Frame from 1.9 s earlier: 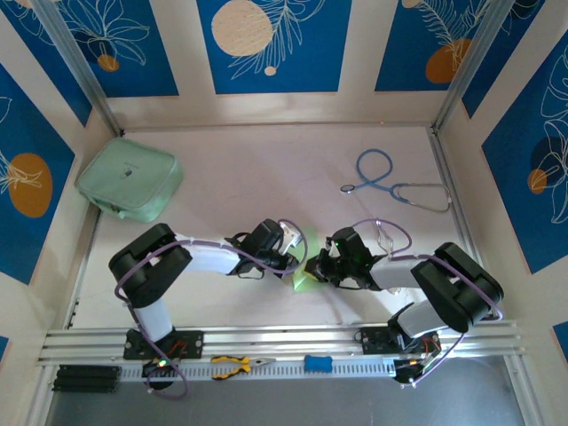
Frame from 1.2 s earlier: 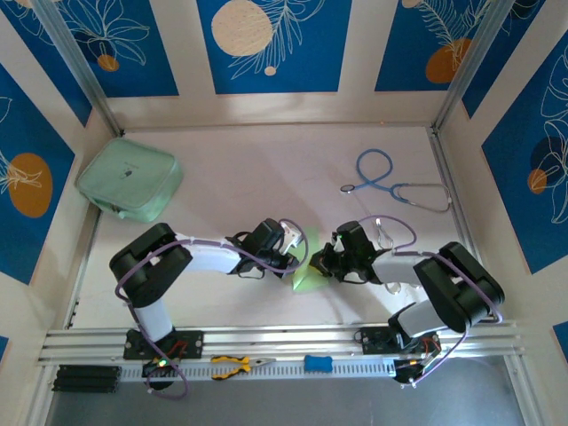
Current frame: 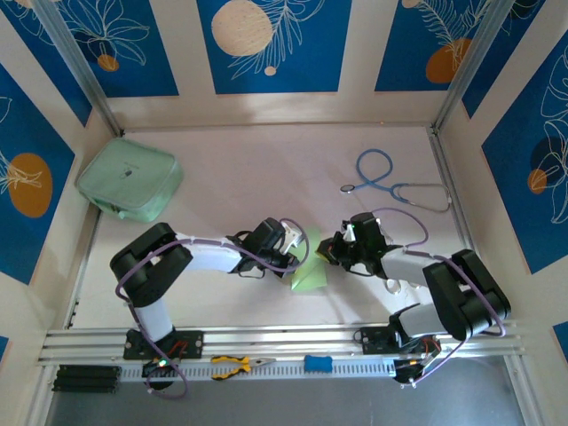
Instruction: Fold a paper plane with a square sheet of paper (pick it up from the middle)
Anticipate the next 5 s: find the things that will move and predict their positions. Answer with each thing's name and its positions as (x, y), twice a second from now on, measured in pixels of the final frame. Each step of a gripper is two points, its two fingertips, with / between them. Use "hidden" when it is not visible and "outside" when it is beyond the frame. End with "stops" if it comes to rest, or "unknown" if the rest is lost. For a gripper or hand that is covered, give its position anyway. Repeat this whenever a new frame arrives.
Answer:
robot's left gripper: (296, 265)/(296, 266) (296, 265)/(296, 266) (296, 266)/(296, 266) (290, 262)/(297, 266) (294, 250)/(296, 251) (299, 262)/(300, 263) (299, 268)/(300, 268) (297, 271)/(298, 272) (294, 275)/(295, 275) (285, 281)/(286, 282) (292, 266)/(294, 267)
robot's right gripper: (318, 250)/(318, 251) (320, 258)/(320, 258) (310, 261)/(310, 261) (311, 264)/(311, 264) (305, 254)/(305, 254) stops

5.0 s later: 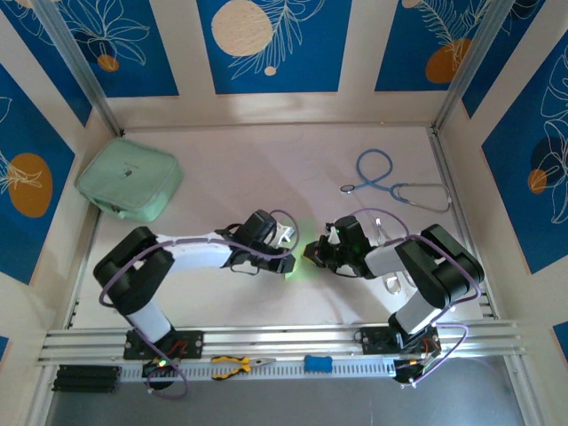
light green paper: (301, 249) (300, 250) (299, 250) (298, 250) (298, 250) (298, 251) (298, 251) (293, 255) stops
robot's left gripper: (292, 266)/(294, 267) (292, 269)/(292, 270) (291, 270)/(291, 270) (290, 270)/(291, 270) (290, 270)/(291, 270) (288, 271)/(289, 271) (301, 259)/(302, 259) (294, 270)/(295, 270) (290, 273)/(292, 273) (290, 273)/(292, 273) (286, 275)/(288, 276)
robot's right gripper: (304, 253)/(304, 254) (304, 254)/(305, 254) (297, 260)/(297, 260) (307, 251)/(307, 251) (313, 241)/(314, 242) (308, 249)/(308, 249) (308, 249)/(308, 249) (307, 249)/(308, 249) (307, 250)/(307, 251) (299, 261)/(299, 261) (300, 259)/(301, 259)

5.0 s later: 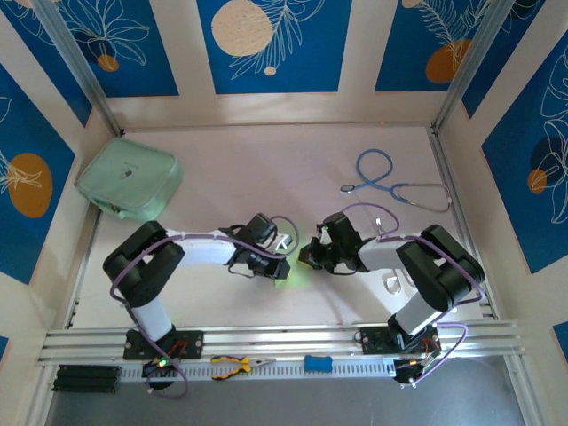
robot's left gripper: (286, 275)/(288, 276) (282, 279)/(283, 280) (291, 267)/(294, 268) (283, 276)/(286, 277) (278, 280)/(280, 281) (282, 266)/(284, 266) (285, 252)/(287, 253) (283, 261)/(284, 261) stops
robot's right gripper: (300, 259)/(301, 259) (301, 258)/(301, 258) (301, 258)/(301, 258) (301, 258)/(302, 258) (302, 258)/(302, 258) (302, 256)/(303, 257) (306, 253)/(314, 258) (309, 275)/(316, 280) (305, 277)/(314, 282) (298, 267)/(308, 273) (297, 256)/(307, 263)

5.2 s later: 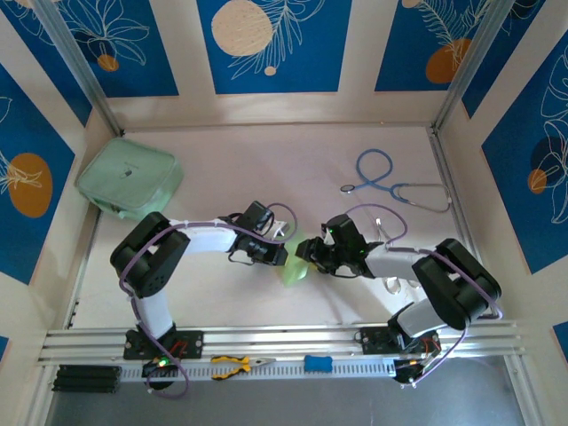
light green paper: (293, 255) (294, 254) (295, 252) (306, 246) (327, 235) (326, 237) (308, 243) (308, 246) (306, 246) (302, 246) (297, 246)
robot's left gripper: (285, 262)/(286, 262) (284, 263)/(285, 263) (284, 263)/(286, 263) (276, 241)/(285, 244) (242, 227)/(264, 233) (196, 221)/(229, 219) (175, 225)/(210, 219) (211, 234)/(236, 234) (247, 239)/(264, 237) (266, 245)/(278, 243) (272, 251)/(282, 248)
robot's right gripper: (297, 253)/(307, 260) (298, 250)/(305, 255) (300, 251)/(302, 252) (307, 239)/(308, 239) (331, 230)/(332, 230) (328, 231)/(330, 230) (292, 243)/(298, 240) (301, 236)/(308, 238) (318, 245)/(318, 245) (309, 250)/(310, 251) (305, 251)/(305, 251)

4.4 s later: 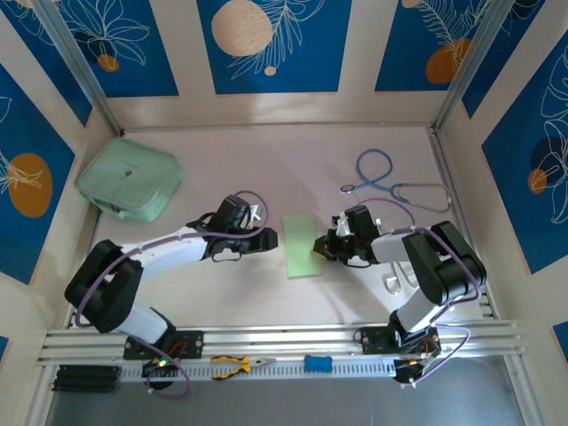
robot's left gripper: (263, 245)/(276, 242) (271, 251)/(281, 248) (274, 253)/(282, 250) (277, 253)/(283, 250) (277, 253)/(282, 250) (279, 250)/(280, 250) stops
robot's right gripper: (312, 250)/(312, 250) (305, 251)/(305, 251) (304, 251)/(304, 252) (304, 251)/(305, 252) (304, 252)/(304, 252) (303, 255)/(308, 258) (292, 266)/(303, 259) (281, 282)/(289, 267) (276, 279)/(284, 263) (281, 273)/(288, 262) (287, 269)/(290, 264)

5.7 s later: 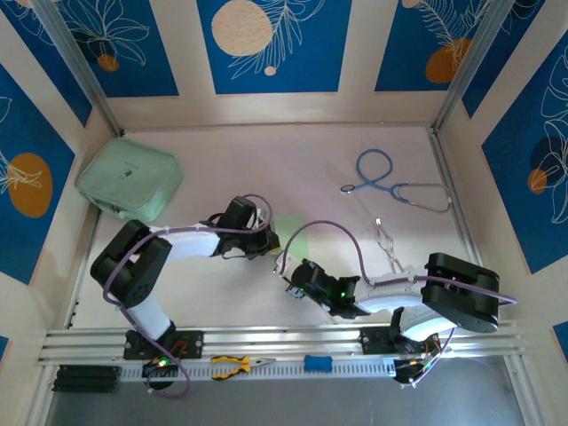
light green paper: (292, 244) (291, 245) (288, 250) (285, 256) stops
robot's left gripper: (279, 246)/(280, 246) (278, 247)/(280, 246) (261, 239)/(270, 234) (276, 228)/(279, 227) (281, 235)/(283, 235) (282, 239)/(284, 239) stops
robot's right gripper: (288, 267)/(291, 264) (289, 267)/(290, 267) (288, 268)/(289, 268) (280, 270)/(280, 270) (276, 270)/(276, 270) (280, 263)/(280, 263) (287, 264)/(288, 264) (289, 263)/(289, 263) stops

